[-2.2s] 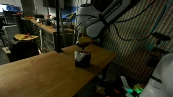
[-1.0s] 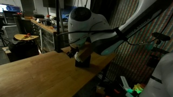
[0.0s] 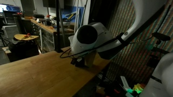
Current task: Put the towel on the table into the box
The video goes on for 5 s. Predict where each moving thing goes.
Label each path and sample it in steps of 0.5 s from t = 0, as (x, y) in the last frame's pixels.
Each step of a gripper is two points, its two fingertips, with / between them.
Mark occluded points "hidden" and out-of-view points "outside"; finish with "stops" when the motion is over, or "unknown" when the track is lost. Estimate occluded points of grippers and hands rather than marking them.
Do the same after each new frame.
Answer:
black box with lattice rim: (83, 59) (83, 59) (83, 59) (83, 59) (83, 59) (83, 59) (83, 59) (83, 59) (84, 58) (84, 56) (85, 56)
gripper: (76, 55)/(73, 61) (76, 54)/(74, 60) (77, 53)/(75, 60) (76, 55)/(75, 58) (76, 56)/(75, 57) (77, 54)/(75, 60) (77, 52)/(75, 60) (78, 53)/(76, 59) (77, 54)/(77, 55) stops

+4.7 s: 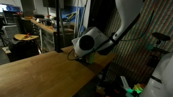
white towel: hidden (82, 55) (81, 54) (80, 53) (79, 52) (78, 52) (81, 50) (82, 51) (82, 52) (83, 52) (83, 53)
gripper: (78, 55)/(78, 55) (79, 54)/(79, 54) (80, 52)/(80, 53) (80, 50)/(79, 51) (77, 50)/(77, 50) (77, 50)/(76, 50) (80, 48)/(80, 48) (82, 49)/(82, 49) (83, 55)/(83, 55) (83, 55)/(82, 56) (85, 54)/(83, 55)

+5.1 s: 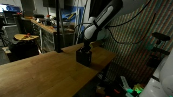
gripper: (86, 54)/(84, 55) (85, 51)/(83, 52) (83, 50)/(83, 50) (84, 50)/(83, 50) (84, 48)/(83, 48) (85, 47)/(82, 48) (84, 47)/(84, 47) (84, 46)/(84, 46) (84, 46)/(84, 47) (85, 49)/(84, 49) (84, 53)/(84, 53)

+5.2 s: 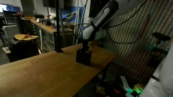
white towel: (85, 53) (85, 53) (86, 53) (88, 53) (87, 53) (89, 52) (89, 52) (89, 52) hidden hidden hidden
black box with lattice rim: (84, 57) (84, 57) (85, 57) (86, 57) (86, 58) (88, 57) stops
gripper: (84, 54)/(83, 54) (84, 54)/(84, 54) (89, 53)/(89, 53) (86, 53)/(86, 53) (86, 54)/(84, 54) (92, 51)/(86, 53) (92, 48)/(86, 49) (88, 46)/(88, 46) (89, 48)/(88, 48) (90, 50)/(90, 50) (88, 56)/(88, 56)

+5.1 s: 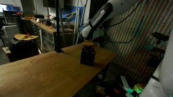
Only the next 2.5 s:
gripper: (88, 56)/(88, 56) (87, 57)/(86, 57) (87, 56)/(86, 56) (86, 50)/(86, 50) (85, 44)/(85, 44) (86, 42)/(83, 42)

